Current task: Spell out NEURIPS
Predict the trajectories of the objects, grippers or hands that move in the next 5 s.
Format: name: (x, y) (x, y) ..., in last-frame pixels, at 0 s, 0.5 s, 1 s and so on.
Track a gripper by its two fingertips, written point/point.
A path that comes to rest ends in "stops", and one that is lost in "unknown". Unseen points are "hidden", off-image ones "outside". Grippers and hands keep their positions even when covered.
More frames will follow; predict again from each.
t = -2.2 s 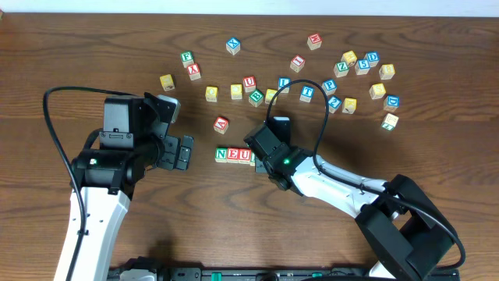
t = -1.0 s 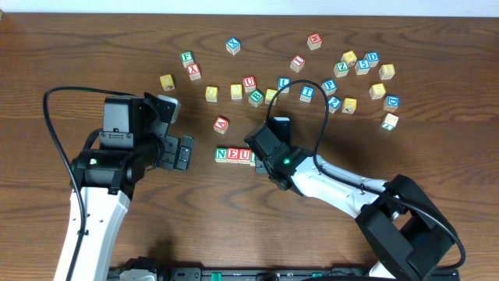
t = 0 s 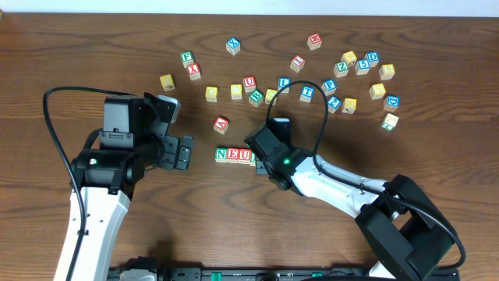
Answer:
right gripper: (264, 162)/(281, 162) (264, 159)/(281, 159) (267, 158)/(284, 158) (274, 162)/(292, 162) (271, 162)/(288, 162) (270, 162)/(287, 162) stops

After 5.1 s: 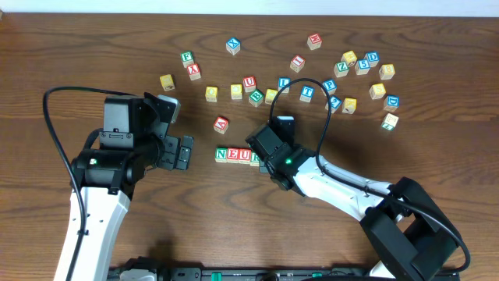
right gripper: (267, 160)/(284, 160) (267, 160)/(284, 160) (267, 161)/(284, 161) (266, 161)/(283, 161) (266, 160)/(283, 160) (267, 158)/(284, 158) (267, 156)/(284, 156) (265, 159)/(282, 158) (259, 170)/(276, 167) (253, 180)/(270, 177) (251, 184)/(268, 180)

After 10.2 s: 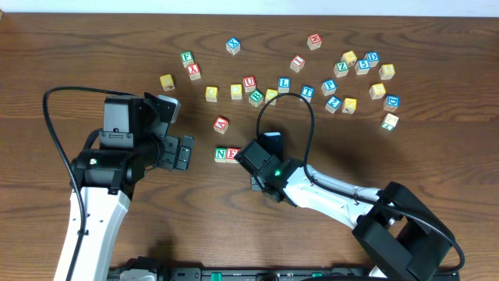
right gripper: (258, 178)/(275, 176) (260, 176)/(277, 175) (262, 172)/(279, 172) (264, 168)/(281, 169) (263, 167)/(280, 168) (266, 157)/(284, 157) (271, 140)/(288, 140) (273, 125)/(291, 125) (291, 107)/(308, 108) (327, 85)/(347, 86) (332, 73)/(352, 73)

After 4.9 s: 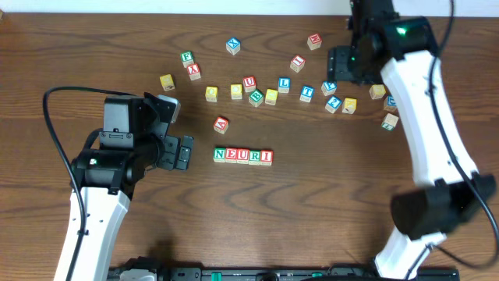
blue P block: (329, 87) (329, 87) (329, 87) (329, 87) (329, 87) (329, 87) hidden hidden hidden (329, 72) (318, 73)
right gripper: (336, 73)/(357, 73) (330, 75)/(349, 73) (331, 72)/(349, 69) (324, 74)/(341, 69) (319, 80)/(336, 74) (324, 82)/(341, 76) (324, 85)/(339, 79) (323, 88)/(337, 82) (326, 80)/(340, 76) (322, 72)/(337, 69) (310, 73)/(327, 70)

